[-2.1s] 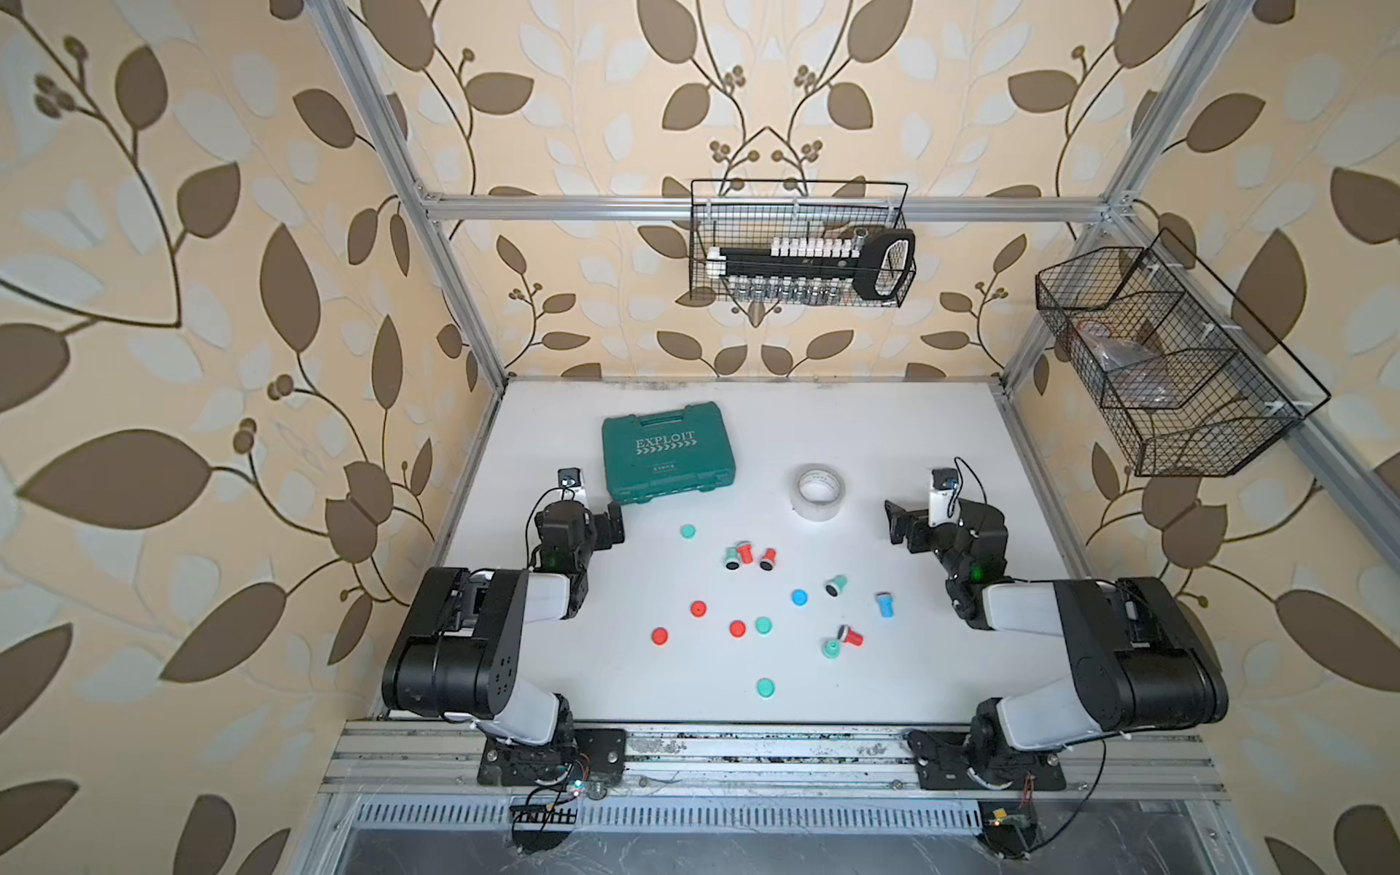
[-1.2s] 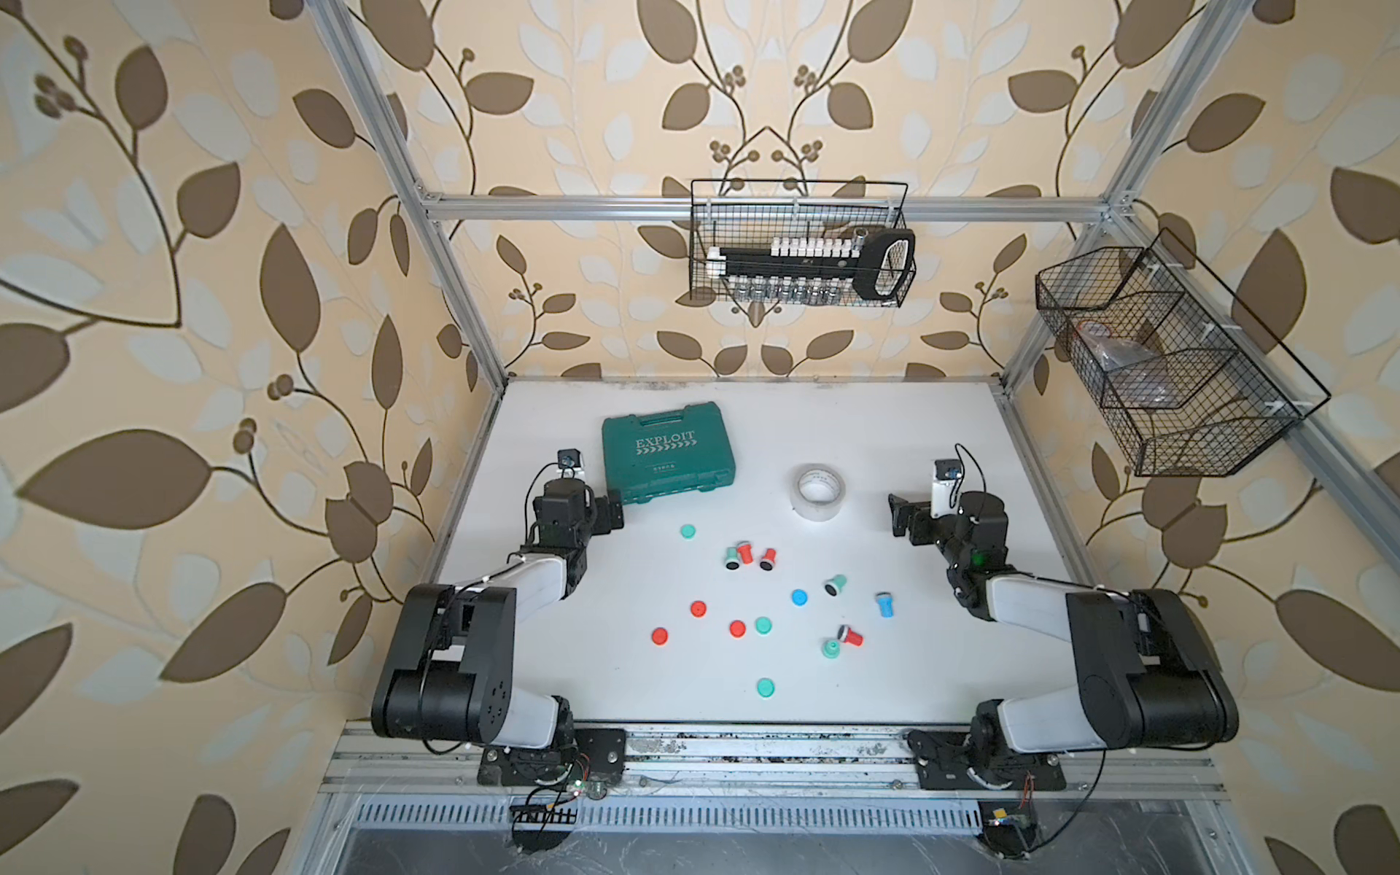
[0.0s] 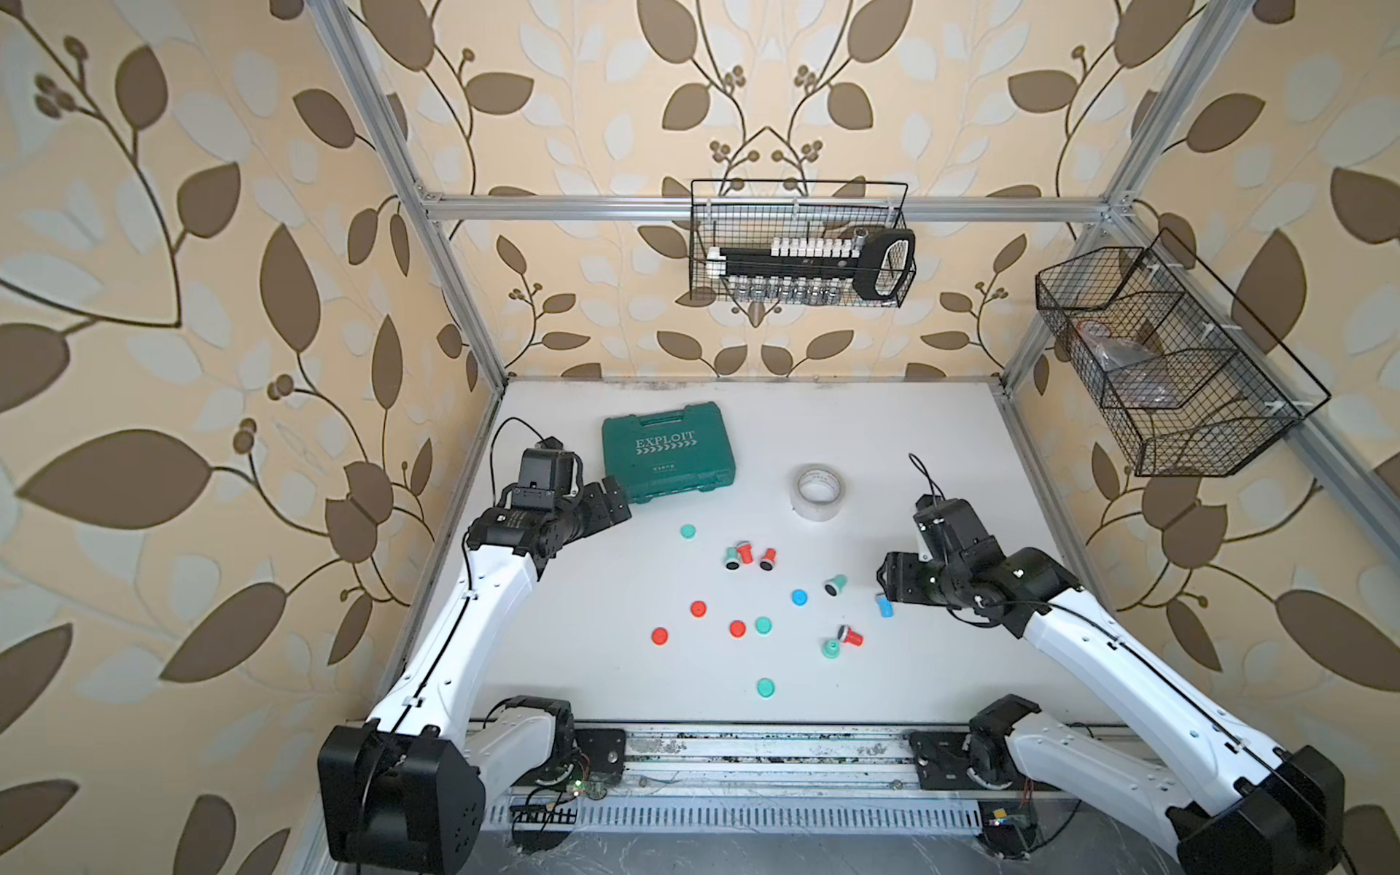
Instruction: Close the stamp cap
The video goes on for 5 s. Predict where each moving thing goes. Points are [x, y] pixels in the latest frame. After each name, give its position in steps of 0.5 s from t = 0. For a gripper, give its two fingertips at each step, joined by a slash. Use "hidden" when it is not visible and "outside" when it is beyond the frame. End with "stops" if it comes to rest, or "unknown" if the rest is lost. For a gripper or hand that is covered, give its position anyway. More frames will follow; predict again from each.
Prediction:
blue stamp: [884, 604] [884, 604] hidden hidden hidden hidden hidden hidden [844, 559] [819, 555] [814, 567]
robot's left gripper: [572, 519]/[624, 497] [569, 518]/[622, 495] [572, 516]/[624, 494] [576, 519]/[626, 497] [576, 520]/[627, 497] [576, 520]/[627, 497] [577, 523]/[628, 500] [595, 524]/[645, 505] [676, 515]/[725, 508] [755, 560]/[800, 566] [779, 572]/[816, 575]
robot's right gripper: [882, 575]/[922, 578] [891, 602]/[913, 605] [881, 605]/[901, 608] [878, 609]/[892, 610] [877, 612]/[889, 612] [877, 614]/[888, 615] [875, 612]/[885, 613] [877, 599]/[883, 600] [839, 567]/[843, 566] [817, 567]/[819, 562] [815, 579]/[816, 573]

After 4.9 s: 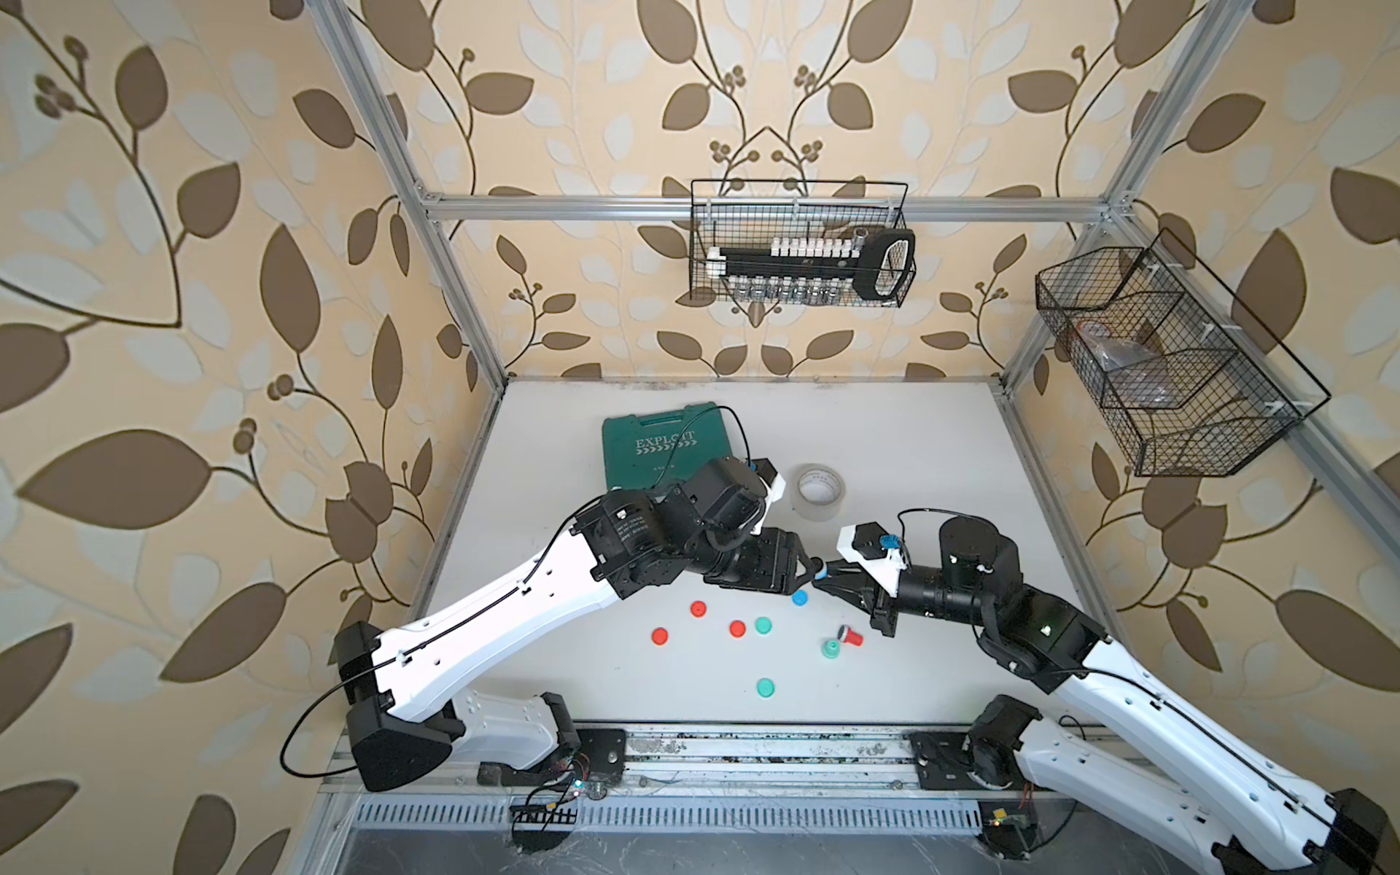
blue stamp: [814, 567] hidden hidden hidden hidden hidden hidden hidden [882, 516] [886, 505] [888, 505]
robot's left gripper: [774, 570]/[812, 573] [805, 580]/[838, 583] [805, 579]/[836, 581] [807, 579]/[835, 581] [812, 582]/[833, 583] [814, 582]/[833, 582] [816, 581]/[833, 581] [844, 533]/[859, 534] [868, 507]/[878, 505] [876, 499]/[884, 495] [878, 500]/[885, 497]
robot's right gripper: [815, 578]/[817, 572] [815, 583]/[817, 577] [817, 591]/[818, 584] [815, 592]/[817, 585] [816, 593]/[817, 587] [817, 590]/[818, 583] [817, 592]/[820, 578] [855, 567]/[864, 529] [882, 529]/[888, 484] [876, 510]/[877, 487] [875, 510]/[876, 494]

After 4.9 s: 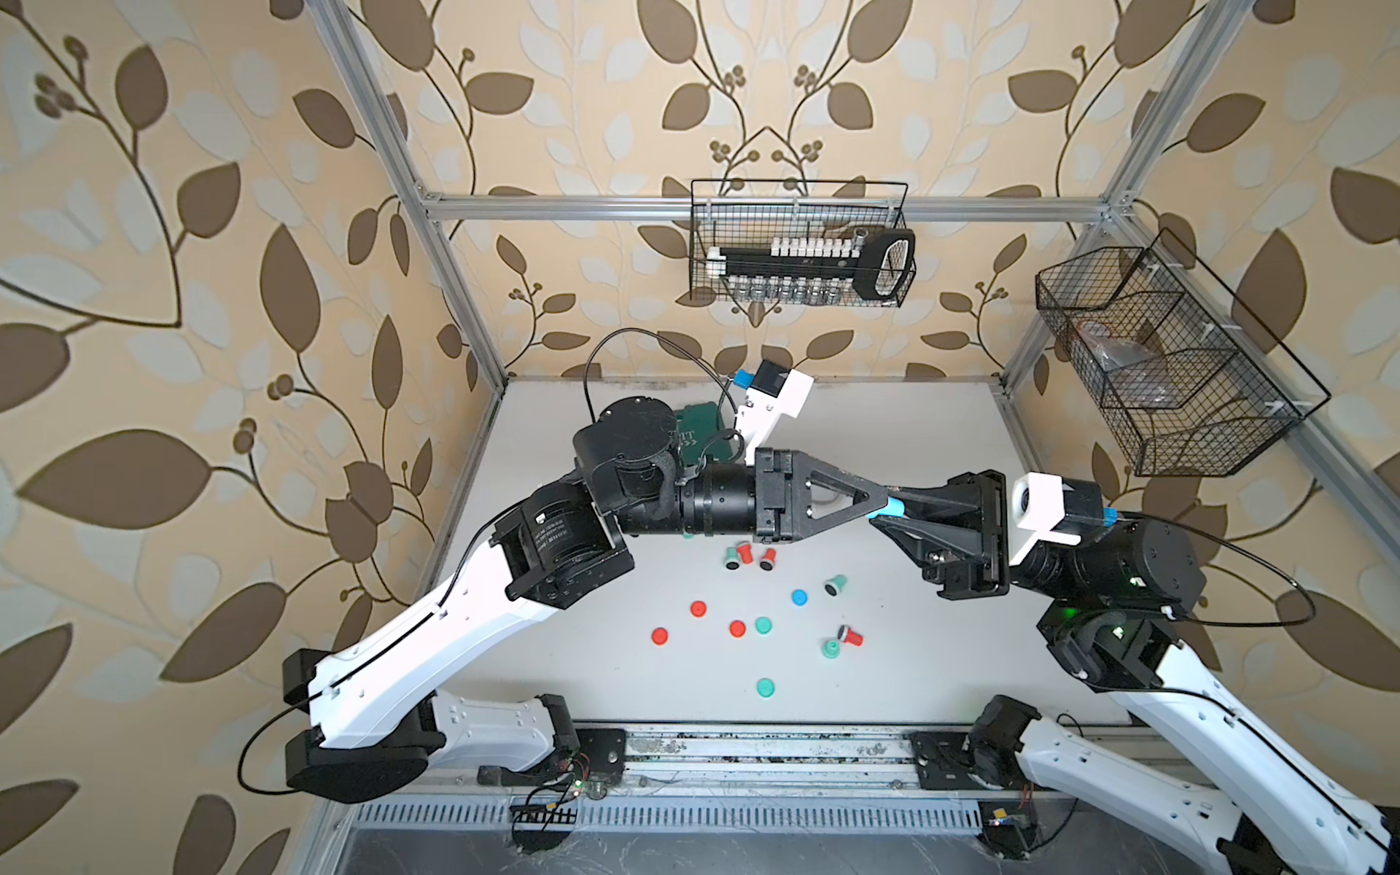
blue stamp: [888, 505] [890, 505] [890, 505] [883, 508] [859, 513] [827, 514] hidden hidden hidden hidden hidden
robot's left gripper: [878, 501]/[885, 497] [880, 499]/[887, 495] [882, 501]/[888, 497] [875, 499]/[883, 495] [775, 494]/[809, 489] [680, 512]/[716, 503] [640, 542]/[679, 544] [639, 540]/[678, 542] [620, 534]/[662, 532] stops
robot's right gripper: [875, 511]/[876, 493] [877, 507]/[877, 495] [877, 511]/[878, 495] [874, 507]/[875, 497] [871, 513]/[873, 505] [830, 519]/[834, 516] [828, 555]/[832, 553] [828, 559]/[833, 558] [808, 567]/[813, 566] [806, 589]/[811, 587] [800, 601]/[805, 600]

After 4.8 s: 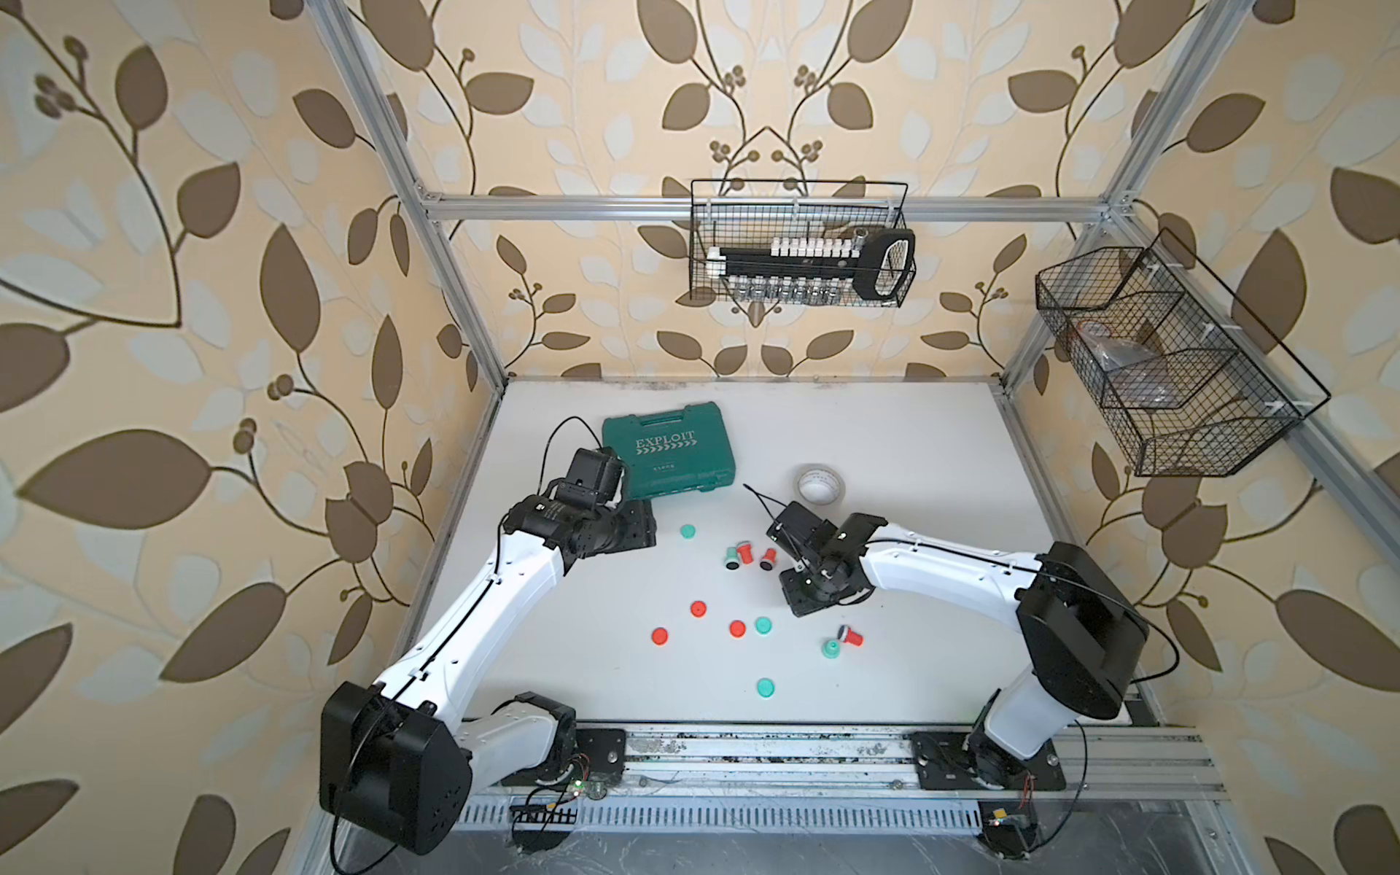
robot's right gripper: [801, 600]/[805, 598] [803, 599]/[807, 598] [799, 594]/[804, 592] [800, 595]/[805, 593] [798, 594]/[803, 593] [797, 593]/[801, 591] [793, 591]/[797, 590] [783, 588]/[787, 587] stops

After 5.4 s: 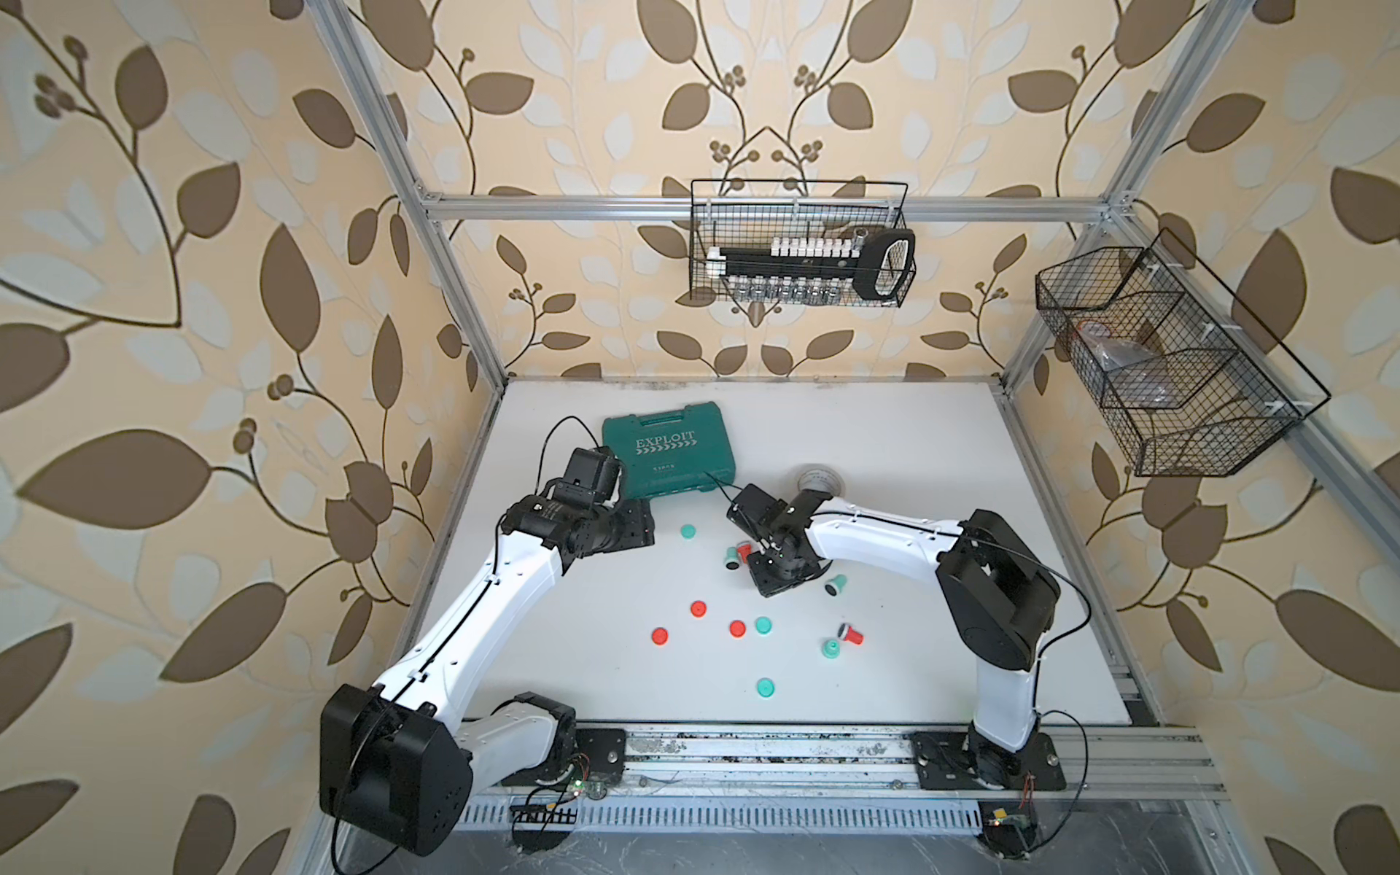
robot's right gripper: [776, 586]/[780, 585] [810, 553]/[814, 551] [857, 523]/[861, 523] [838, 531]/[844, 530] [841, 523]/[855, 519] [838, 588]/[854, 582] [830, 631]/[846, 625] [827, 646]/[838, 643] stops

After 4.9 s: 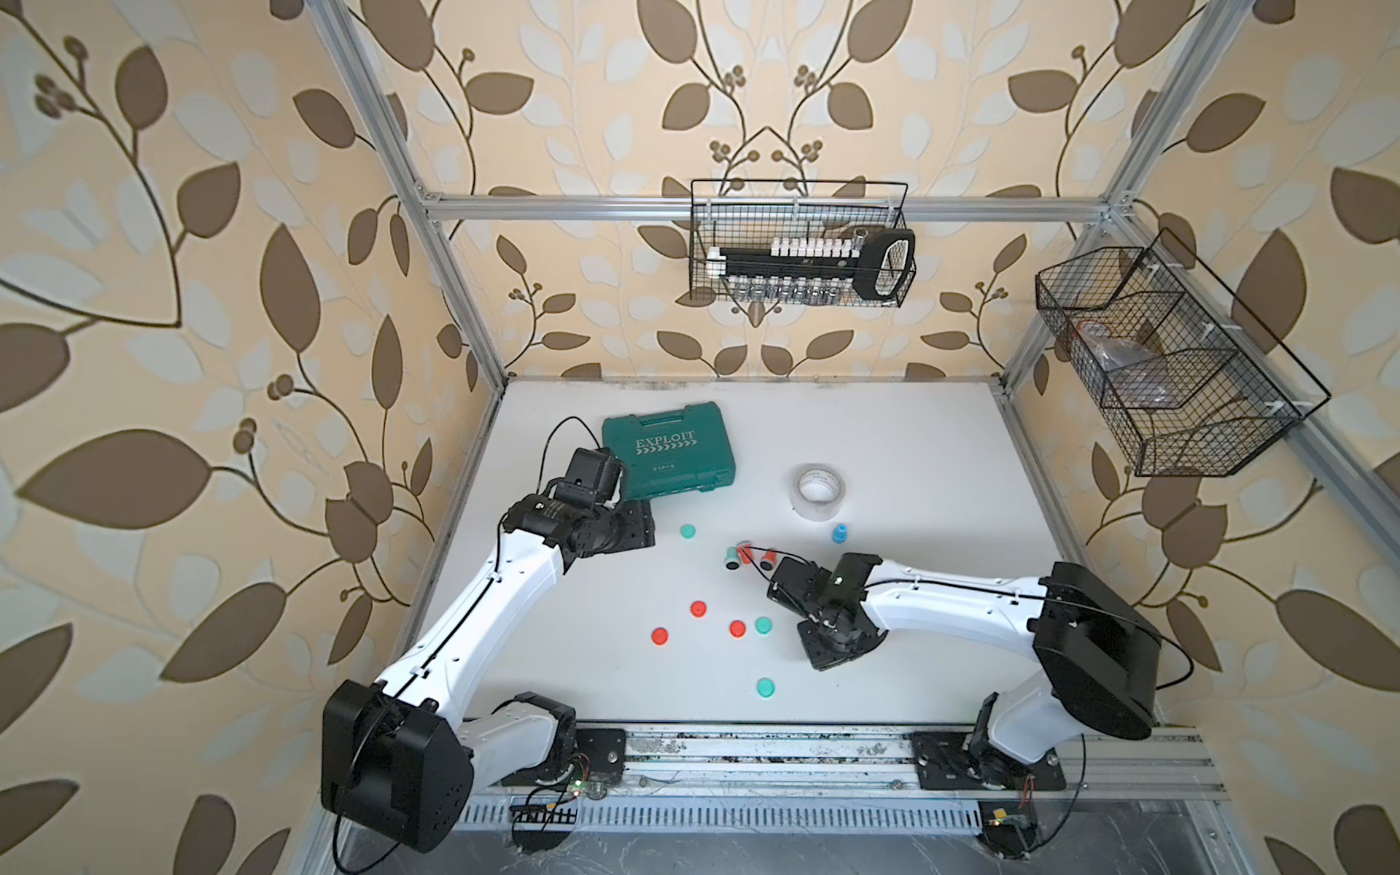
robot's left gripper: [610, 534]/[651, 526] [611, 534]/[652, 527] [614, 534]/[654, 527] [625, 536]/[659, 531] [679, 564]/[710, 566] [729, 593]/[749, 597] [749, 612]/[763, 617] [754, 619]/[761, 621] [760, 623]/[764, 624] [763, 626]/[768, 628] [780, 621]/[786, 624]
robot's right gripper: [831, 654]/[836, 652] [820, 635]/[825, 634] [816, 632]/[822, 630] [824, 623]/[830, 621] [875, 603]/[881, 602] [887, 586]/[892, 586] stops

